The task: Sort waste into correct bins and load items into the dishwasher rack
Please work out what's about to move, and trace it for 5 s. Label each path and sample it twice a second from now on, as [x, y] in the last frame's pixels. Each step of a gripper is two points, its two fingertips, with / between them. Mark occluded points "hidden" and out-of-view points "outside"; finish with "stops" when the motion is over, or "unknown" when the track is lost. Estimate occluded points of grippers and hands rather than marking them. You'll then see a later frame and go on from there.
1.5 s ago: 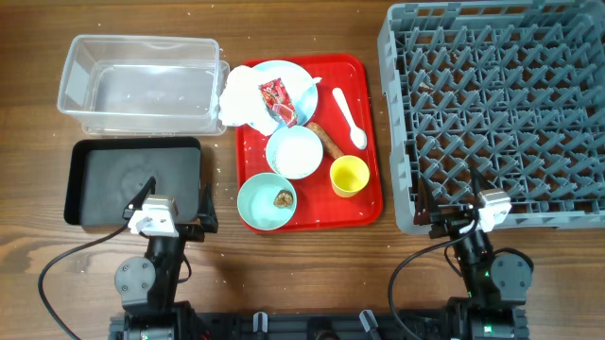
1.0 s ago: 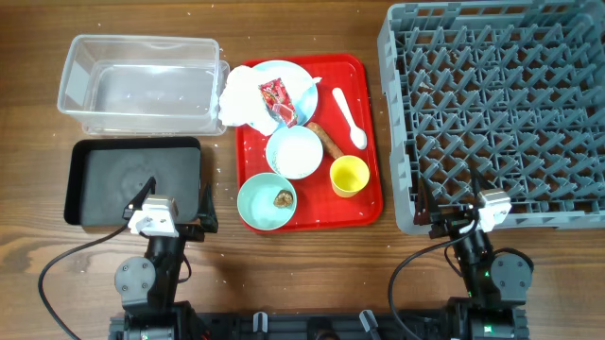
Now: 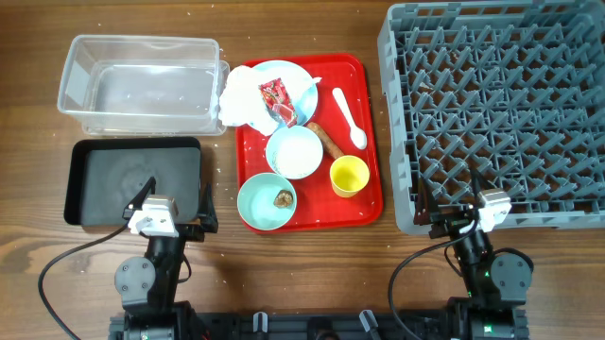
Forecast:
white crumpled napkin: [257, 98] [257, 98] [257, 98] [257, 98] [259, 99] [265, 100] [221, 88] [145, 73] [145, 84] stops
red wrapper: [278, 101] [278, 101] [278, 101] [278, 101] [279, 103] [281, 104] [229, 89] [153, 76] [155, 90] [156, 96] [156, 96]
robot's left gripper: [155, 179]/[206, 182] [155, 178]/[206, 182] [157, 165]/[208, 172] [206, 43]/[255, 45] [256, 91]/[297, 82] [283, 103]/[283, 103] [221, 38]/[221, 38] [132, 81]/[172, 65] [182, 65]/[226, 58] [298, 132]/[330, 141] [310, 154]/[327, 159]
robot's right gripper: [422, 178]/[471, 169] [426, 175]/[476, 166] [442, 151]/[498, 140] [423, 117]/[471, 114] [415, 124]/[456, 130] [414, 125]/[454, 132] [414, 124]/[454, 132] [414, 123]/[454, 131] [415, 118]/[455, 125] [414, 122]/[454, 129] [413, 125]/[453, 133]

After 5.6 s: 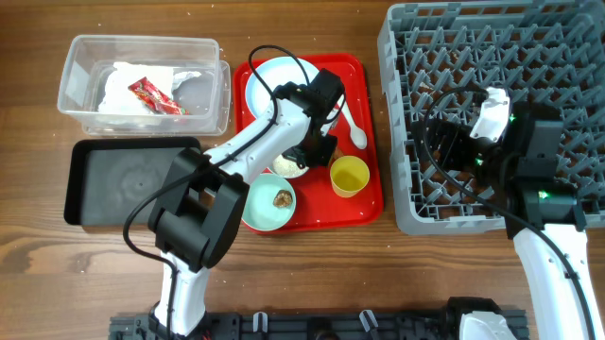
light blue bowl: [288, 152] [230, 157] [173, 162] [145, 163] [136, 161] [128, 159] [177, 130] [270, 134] [264, 149] stops
white rice: [288, 160] [227, 165] [166, 171] [141, 178] [139, 186] [137, 194] stops
robot's left gripper: [315, 163]/[315, 163] [292, 124]/[292, 125] [175, 132]/[176, 132] [140, 153]/[140, 153] [118, 148]/[118, 148] [108, 147]/[108, 147] [187, 96]/[187, 96] [301, 139]/[301, 139] [268, 146]/[307, 156] [278, 226]/[300, 234] [290, 215]/[291, 215]

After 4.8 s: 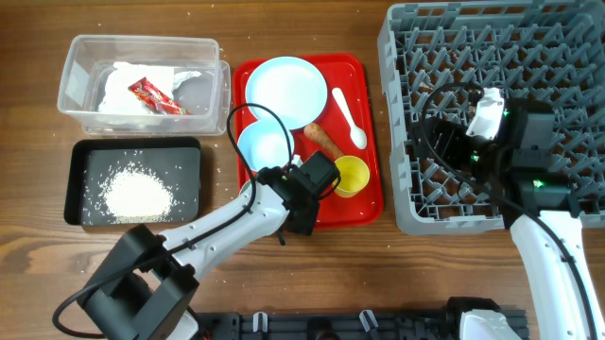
mint green bowl: [267, 201] [251, 183] [127, 167] [130, 151] [164, 136] [259, 178] [283, 203] stops
brown food scrap: hidden hidden [123, 175] hidden [130, 186] [130, 186] [130, 186] [130, 186] [130, 186] hidden hidden
yellow cup: [349, 176] [348, 179] [348, 179] [348, 179] [348, 179] [348, 179] [348, 179] [347, 178] [347, 151] [337, 105] [332, 86]
robot's left gripper: [289, 216]/[294, 218] [290, 186]/[290, 186] [142, 146]/[142, 146] [115, 138]/[115, 138] [154, 124]/[154, 124] [283, 179]/[283, 179] [295, 198]/[318, 207] [319, 164]/[343, 174] [334, 154]/[334, 154] [319, 76]/[319, 76] [319, 81]/[319, 81]
robot's right gripper: [411, 127]/[450, 137] [411, 127]/[450, 138] [411, 124]/[450, 134] [411, 124]/[450, 134] [411, 126]/[450, 136] [411, 124]/[450, 134] [411, 124]/[450, 134] [411, 122]/[450, 132] [411, 116]/[450, 124] [364, 92]/[385, 64] [329, 115]/[338, 85]

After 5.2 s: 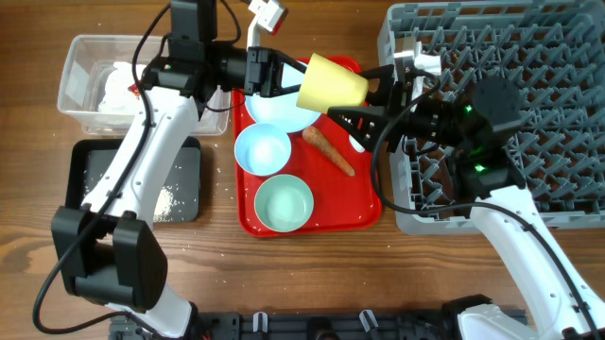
light blue bowl: [263, 149] [263, 149] [263, 149] [263, 149] [263, 149] [263, 149] [263, 149] [260, 151] [254, 154] [252, 157] [263, 156]
mint green bowl: [284, 203] [284, 203] [284, 203] [284, 203] [284, 203] [284, 203] [284, 203] [284, 203] [284, 203] [288, 203] [312, 201]
yellow cup: [332, 86] [337, 88] [383, 88] [410, 135] [446, 185] [438, 192] [428, 196] stops
robot's left gripper: [321, 82]/[321, 82] [326, 85]/[326, 85] [323, 73]/[325, 74] [287, 87]/[297, 84] [258, 98]/[272, 94] [257, 98]/[272, 94] [242, 117]/[259, 115] [175, 110]/[191, 100] [156, 110]/[177, 95] [155, 111]/[178, 94] [148, 117]/[185, 88]
robot's right gripper: [329, 112]/[338, 81] [330, 108]/[338, 82] [380, 96]/[392, 85] [440, 126]/[472, 135] [435, 184]/[467, 192] [423, 149]/[468, 160] [335, 77]/[375, 72] [289, 131]/[305, 125] [281, 147]/[306, 135] [271, 158]/[282, 150] [309, 94]/[309, 94]

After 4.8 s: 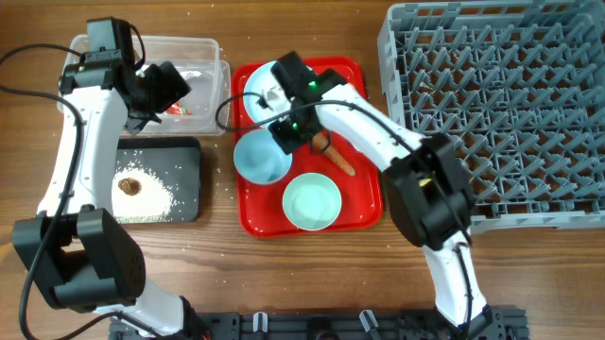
light blue bowl: [263, 156] hidden [439, 27] [426, 53] [417, 69] [417, 69] [417, 69] [417, 69] [417, 69] [418, 65] [419, 64]
mint green bowl: [312, 201] [312, 201] [312, 201] [312, 201] [312, 201] [314, 201] hidden [464, 94] [447, 100] hidden [424, 118]
robot's right gripper: [282, 144]/[282, 144] [472, 22]/[472, 22] [449, 19]/[449, 19] [385, 40]/[416, 16] [318, 160]/[342, 149] [336, 200]/[341, 199] [437, 125]/[438, 125] [482, 101]/[483, 101] [462, 110]/[464, 109] [412, 128]/[457, 116] [320, 109]/[359, 87]

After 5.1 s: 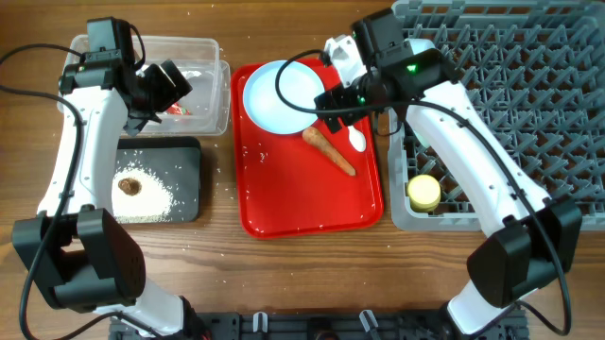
light blue plate: [285, 96] [285, 96] [282, 113] [309, 75] [359, 47] [412, 49] [465, 51] [475, 49] hidden [475, 49] [475, 49]
carrot: [328, 150] [328, 150] [344, 156] [351, 158] [353, 157] [353, 157] [353, 157] [353, 157] [353, 157] [353, 157] [339, 169]
robot's left gripper: [148, 117]/[185, 88] [148, 117]/[185, 88] [148, 117]/[185, 88] [148, 117]/[185, 88] [148, 117]/[185, 88] [148, 117]/[185, 88] [148, 117]/[185, 88] [148, 113]/[185, 84] [246, 117]/[288, 104] [315, 151]/[353, 145] [312, 160]/[344, 160]
robot's right gripper: [319, 114]/[355, 91] [304, 95]/[331, 84] [317, 112]/[322, 111] [325, 102]/[326, 102] [544, 9]/[545, 9] [521, 32]/[521, 32] [488, 46]/[542, 27] [366, 72]/[411, 55] [401, 73]/[440, 74] [453, 73]/[497, 83] [454, 77]/[498, 88]

